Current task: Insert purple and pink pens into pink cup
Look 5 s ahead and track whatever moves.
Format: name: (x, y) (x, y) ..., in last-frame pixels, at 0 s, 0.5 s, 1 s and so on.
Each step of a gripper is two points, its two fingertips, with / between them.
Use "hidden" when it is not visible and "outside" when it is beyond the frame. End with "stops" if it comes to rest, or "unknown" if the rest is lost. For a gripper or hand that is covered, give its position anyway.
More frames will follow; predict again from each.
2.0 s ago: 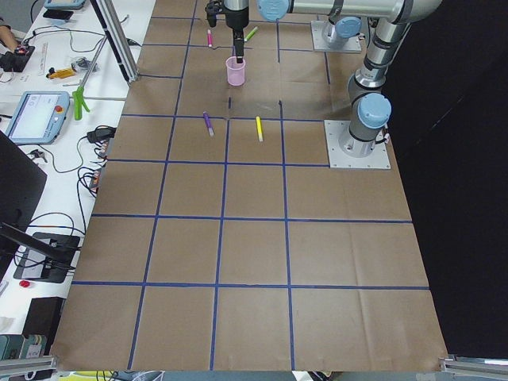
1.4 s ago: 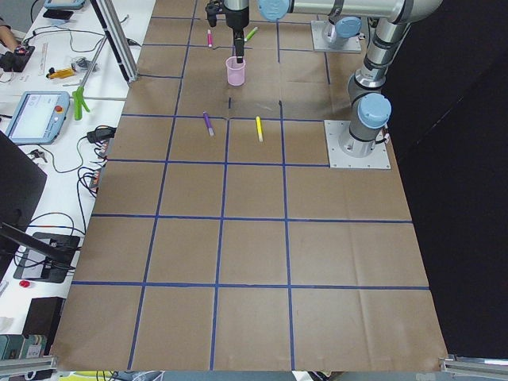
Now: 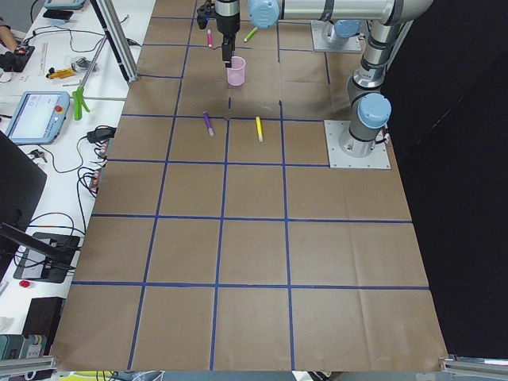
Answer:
pink pen: (210, 38) hidden hidden hidden hidden hidden hidden hidden (208, 34) (205, 24) (202, 15)
robot's left gripper: (226, 69)/(232, 53) (217, 68)/(235, 57) (213, 83)/(233, 75) (202, 97)/(222, 91) (190, 108)/(210, 104) (191, 116)/(211, 113) (198, 113)/(217, 110) (199, 118)/(218, 114) (199, 122)/(218, 118) (199, 123)/(217, 120) (201, 125)/(212, 124)
robot's right gripper: (230, 2)/outside (225, 19)/(212, 11) (221, 33)/(205, 29) (219, 38)/(203, 37) (219, 41)/(204, 41) (219, 43)/(205, 42) (218, 44)/(206, 44) (218, 45)/(207, 45) (215, 46)/(210, 46) (208, 38)/(205, 38) (203, 24)/(199, 23)

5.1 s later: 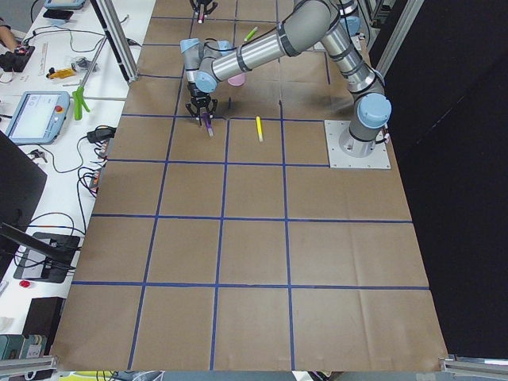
purple pen: (208, 124) (207, 125) (205, 125) (205, 125) (204, 125) (204, 123) (205, 109) (207, 96) (210, 82) (230, 63) (233, 60)
pink pen: (202, 13) (212, 15) (221, 19) (225, 27) (229, 35) (233, 43) (233, 50) (234, 57) (234, 64) stops
robot's left gripper: (202, 126)/(211, 124) (204, 126)/(207, 125) (203, 126)/(209, 125) (203, 126)/(209, 125) (203, 127)/(207, 127) (202, 127)/(205, 127) (198, 121)/(202, 121) (199, 105)/(203, 105) (207, 81)/(211, 81) (232, 66)/(236, 65) (241, 64)/(246, 63)
robot's right gripper: (203, 24)/(200, 23) (211, 25)/(207, 24) (221, 27)/(218, 26) (230, 38)/(226, 37) (233, 45)/(229, 43) (233, 51)/(229, 50) (233, 57)/(229, 56) (234, 62)/(230, 61) (233, 65)/(228, 63) (237, 61)/(223, 56) (244, 35)/(228, 29)

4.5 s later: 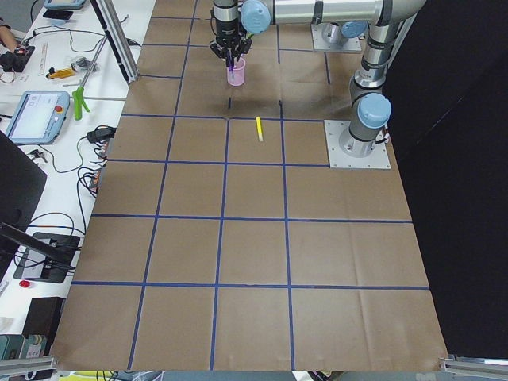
purple pen: (230, 63) (233, 60) (235, 57) (232, 53) (226, 50) (230, 52) (233, 54) (235, 57) (234, 58) (235, 62) (236, 66)
robot's left gripper: (232, 66)/(236, 65) (241, 64)/(246, 63) (241, 62)/(245, 61) (230, 54)/(234, 53) (221, 44)/(225, 43) (221, 45)/(224, 44) (231, 49)/(234, 48) (234, 52)/(237, 51) (231, 52)/(235, 51) (222, 52)/(238, 47) (222, 57)/(238, 50)
robot's right gripper: (237, 61)/(223, 56) (244, 35)/(228, 29) outside outside outside stops

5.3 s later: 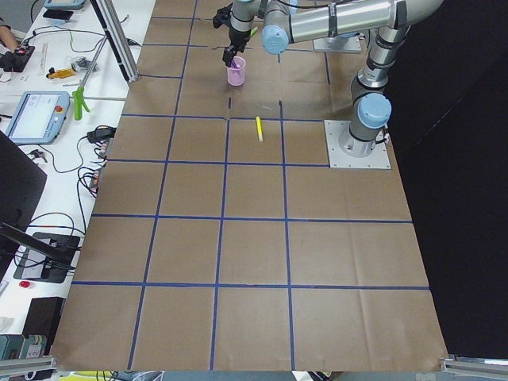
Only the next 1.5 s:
robot's left gripper: (229, 67)/(241, 53) (247, 77)/(250, 61) (256, 66)/(254, 50) (252, 70)/(250, 54)

